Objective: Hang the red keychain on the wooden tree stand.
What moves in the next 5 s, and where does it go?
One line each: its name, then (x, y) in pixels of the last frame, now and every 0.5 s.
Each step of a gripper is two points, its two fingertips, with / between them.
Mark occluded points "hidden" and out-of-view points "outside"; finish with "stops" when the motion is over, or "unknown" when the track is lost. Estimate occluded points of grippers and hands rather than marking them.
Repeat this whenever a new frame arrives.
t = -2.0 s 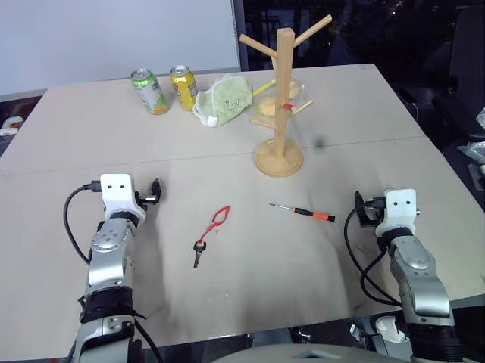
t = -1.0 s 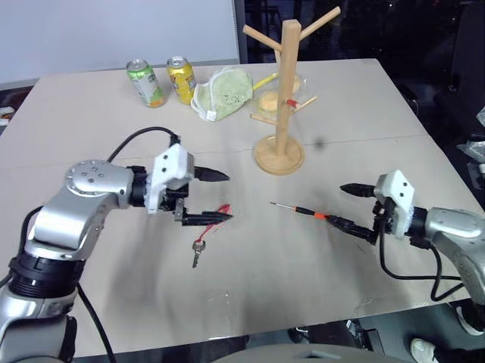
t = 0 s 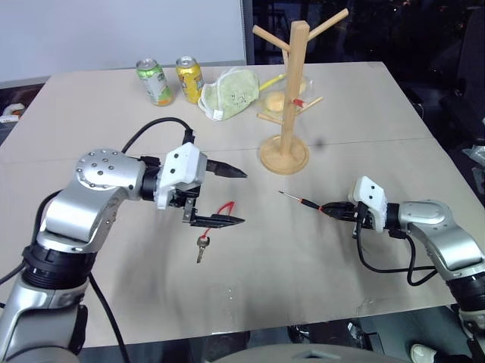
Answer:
orange and black screwdriver: (310, 204) (311, 205) (312, 205) (321, 199) (343, 185) (365, 171) (374, 165) stops
left gripper: (247, 176)/(246, 220) (250, 176)/(248, 219) (252, 175)/(251, 219) (258, 172)/(258, 216) (267, 166)/(267, 211) (276, 160)/(277, 206) (267, 165)/(271, 208) (235, 183)/(247, 219) (203, 201)/(223, 229) (201, 211)/(218, 230) (214, 215)/(219, 222)
right gripper: (321, 206)/(321, 210) (322, 201)/(318, 214) (324, 196)/(314, 218) (331, 195)/(323, 211) (350, 182)/(344, 193) (370, 170)/(365, 176) (368, 167)/(364, 175) (346, 171)/(340, 192) (323, 176)/(316, 209) (313, 178)/(305, 217) (315, 178)/(306, 216)

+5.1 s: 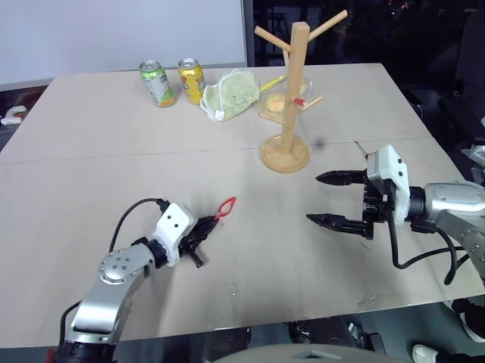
red keychain with key: (215, 222) (237, 185) (265, 138) (284, 116) (289, 120) (289, 119) (288, 117) (295, 112) (295, 114) (289, 118) (296, 122)
left gripper: (217, 216)/(219, 220) (236, 181)/(238, 186) (260, 138)/(262, 143) (274, 113)/(276, 118) (280, 116)/(281, 121) (280, 116)/(282, 121) (280, 114)/(281, 119) (286, 108)/(288, 113) (286, 110)/(287, 115) (279, 101)/(283, 117) (244, 120)/(255, 157)
right gripper: (315, 178)/(306, 216) (326, 169)/(313, 204) (339, 156)/(322, 190) (350, 148)/(329, 178) (354, 143)/(331, 173) (354, 145)/(331, 176) (354, 145)/(330, 177) (354, 146)/(330, 177) (353, 148)/(329, 180) (354, 148)/(329, 179) (355, 144)/(330, 176)

